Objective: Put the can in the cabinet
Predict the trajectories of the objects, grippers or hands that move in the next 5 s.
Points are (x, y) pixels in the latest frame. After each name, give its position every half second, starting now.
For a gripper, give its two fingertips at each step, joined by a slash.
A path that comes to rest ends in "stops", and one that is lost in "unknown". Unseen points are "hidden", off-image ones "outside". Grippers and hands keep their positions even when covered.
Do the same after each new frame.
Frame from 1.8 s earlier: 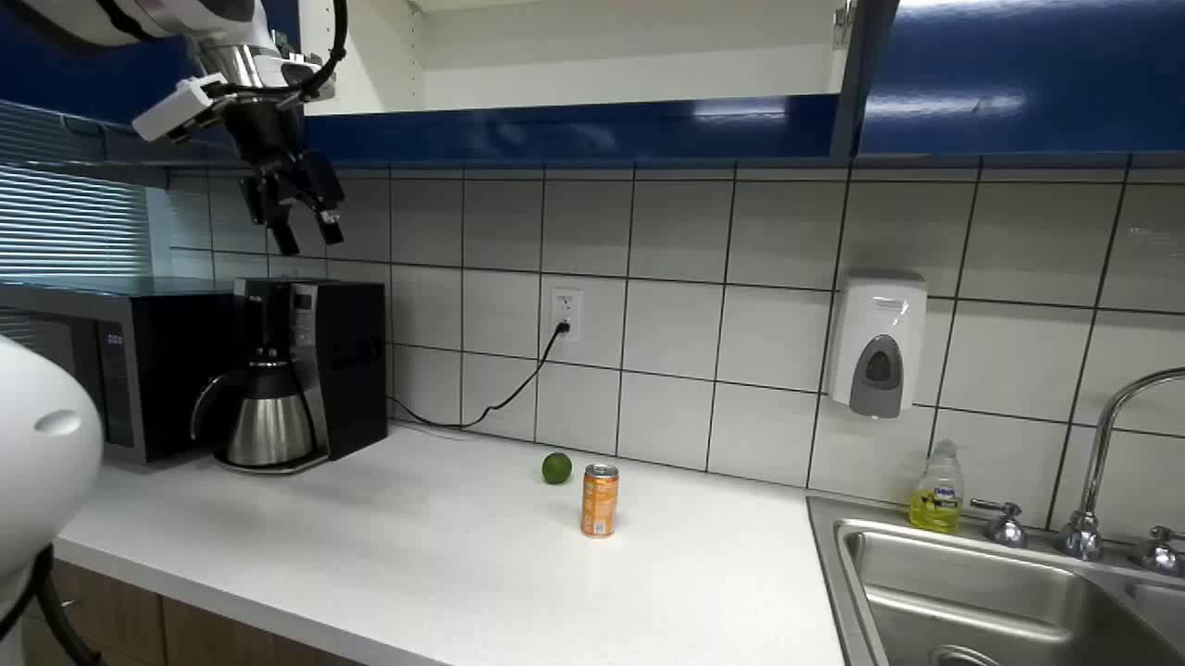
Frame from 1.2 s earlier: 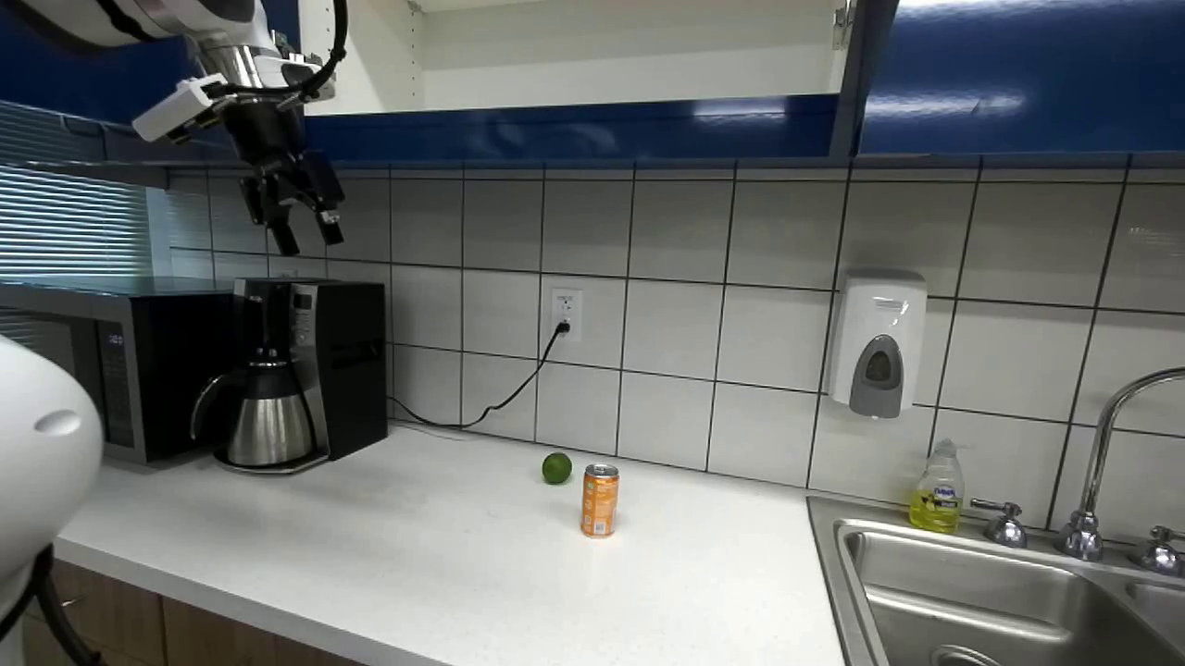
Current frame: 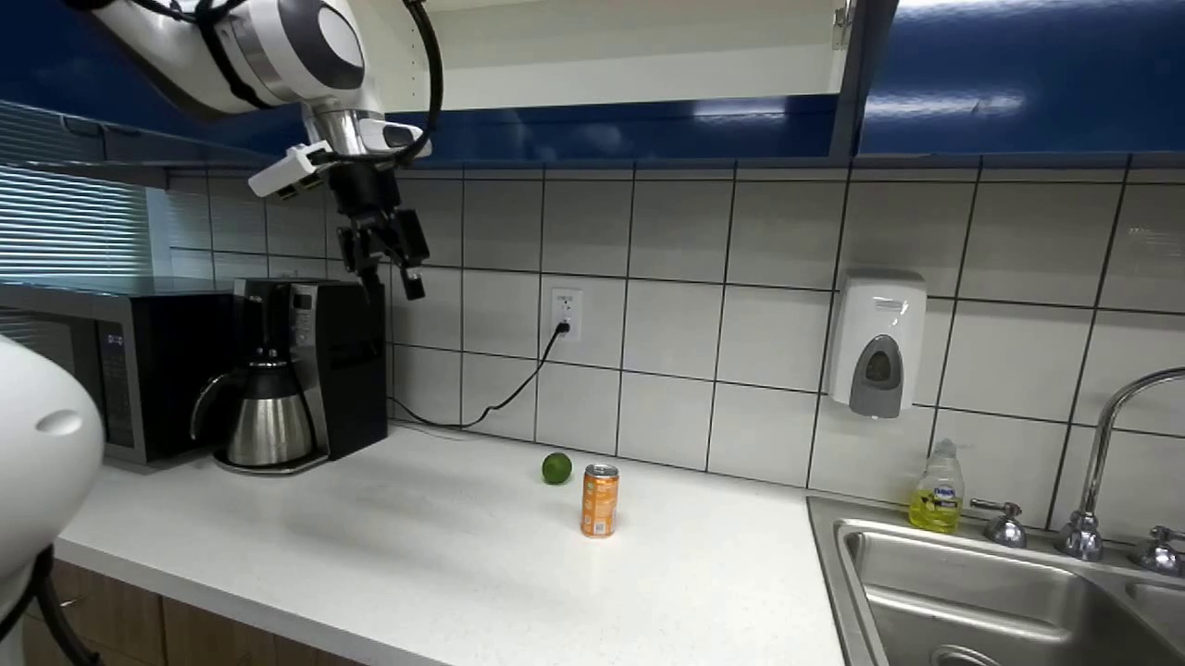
gripper: (419, 298)/(379, 303) (471, 341)/(431, 340) (506, 385)/(462, 380) (534, 431)/(487, 423) (549, 445)/(501, 437) (549, 444)/(501, 436) (548, 454)/(500, 446) (562, 475)/(516, 466) (588, 495)/(542, 485) (595, 510)/(551, 499) (606, 510)/(563, 496)

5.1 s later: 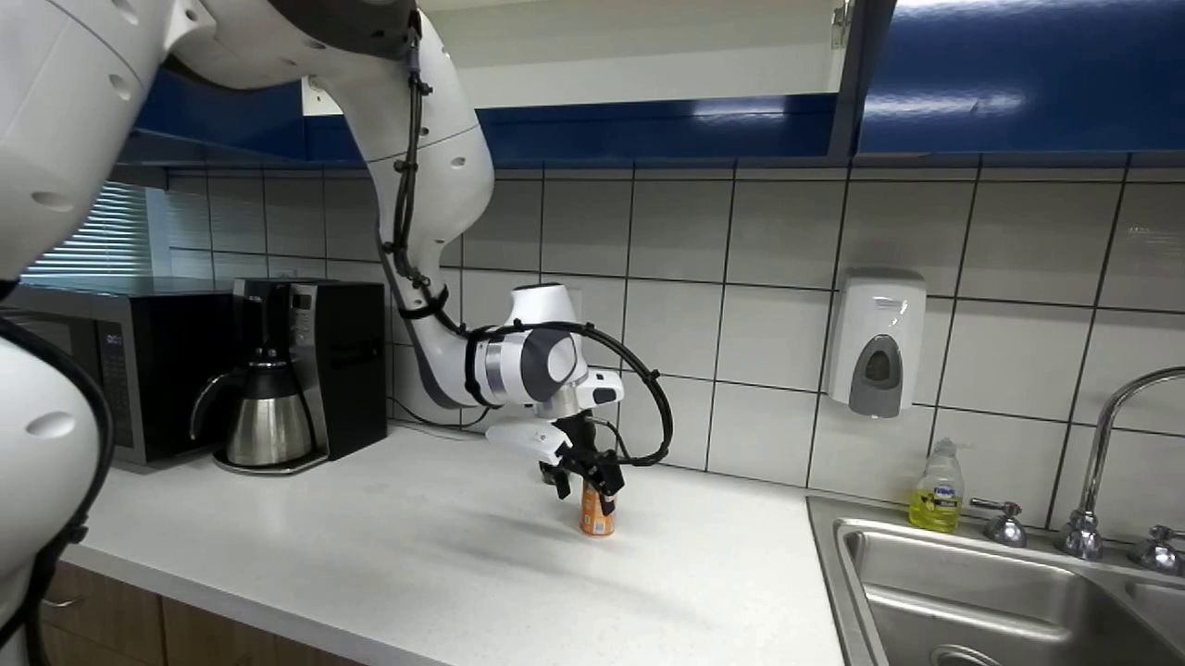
orange soda can: (598, 501) (598, 501) (598, 501) (598, 501) (597, 501) (587, 495) (576, 487) (563, 465) (550, 433) (532, 387) (519, 326)
gripper: (608, 510)/(565, 497) (610, 506)/(568, 493) (612, 504)/(572, 490) (617, 505)/(578, 491) (611, 506)/(585, 496) (607, 504)/(581, 495) (590, 492)/(563, 485) (580, 468)/(552, 461) (568, 440)/(539, 433) (552, 392)/(522, 386) (535, 332)/(504, 328)

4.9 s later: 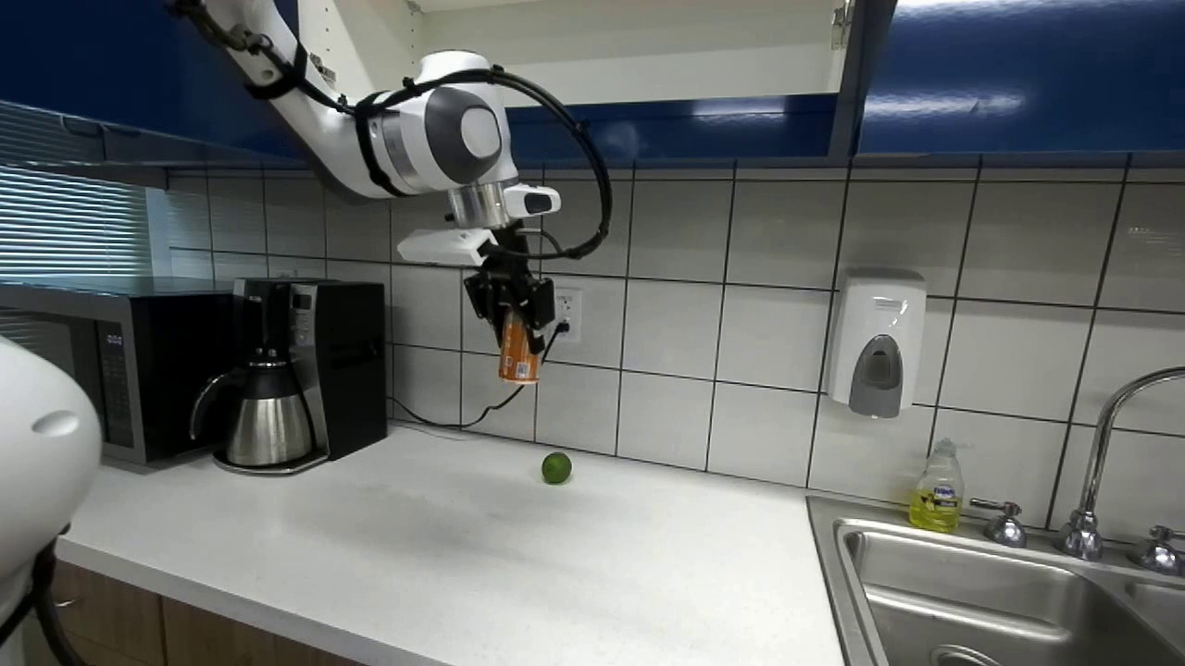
orange soda can: (520, 348) (515, 267) (511, 192) (505, 141) (500, 102) (500, 91) (498, 70) (498, 56) (502, 57) (506, 59) (513, 65)
gripper: (538, 350)/(507, 346) (533, 267)/(501, 266) (530, 194)/(498, 196) (524, 142)/(493, 146) (518, 100)/(487, 106) (518, 90)/(489, 96) (516, 68)/(487, 74) (515, 55)/(487, 62) (516, 53)/(489, 59) (522, 56)/(496, 62) (530, 72)/(507, 78)

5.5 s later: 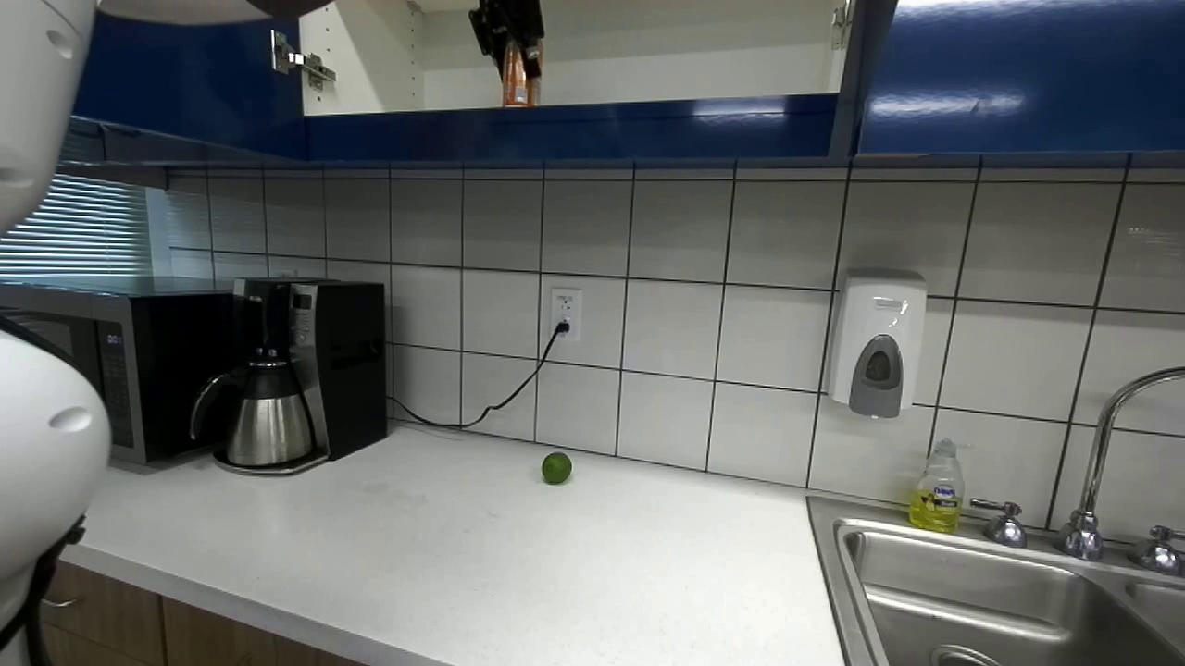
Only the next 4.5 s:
gripper: (537, 77)/(512, 83) (542, 74)/(509, 82) (546, 72)/(512, 81) (550, 61)/(514, 71) (550, 53)/(510, 64) (543, 44)/(500, 54) (537, 32)/(491, 41) (525, 15)/(476, 26) (504, 13)/(449, 23) (509, 79)/(451, 87)

